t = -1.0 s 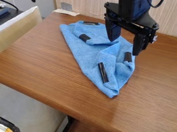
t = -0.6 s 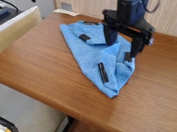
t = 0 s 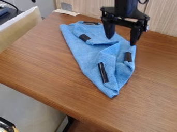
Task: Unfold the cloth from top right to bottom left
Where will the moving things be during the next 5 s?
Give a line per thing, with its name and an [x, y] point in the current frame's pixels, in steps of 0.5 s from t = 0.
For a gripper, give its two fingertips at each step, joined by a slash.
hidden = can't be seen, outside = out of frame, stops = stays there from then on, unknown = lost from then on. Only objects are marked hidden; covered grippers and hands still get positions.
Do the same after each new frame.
blue cloth with black tape: [101, 55] [101, 55] [101, 55] [101, 55] [101, 56] [99, 56] [93, 58] [84, 63] [83, 63] [84, 64] [85, 62]
black robot gripper: [109, 39]/[132, 45] [106, 48]/[125, 54] [107, 52]/[118, 56] [104, 50]/[109, 52] [95, 42]/[99, 44] [80, 40]/[84, 41] [49, 60]/[53, 61] [27, 78]/[31, 77] [15, 81]/[30, 80] [12, 76]/[37, 76] [15, 65]/[41, 66]

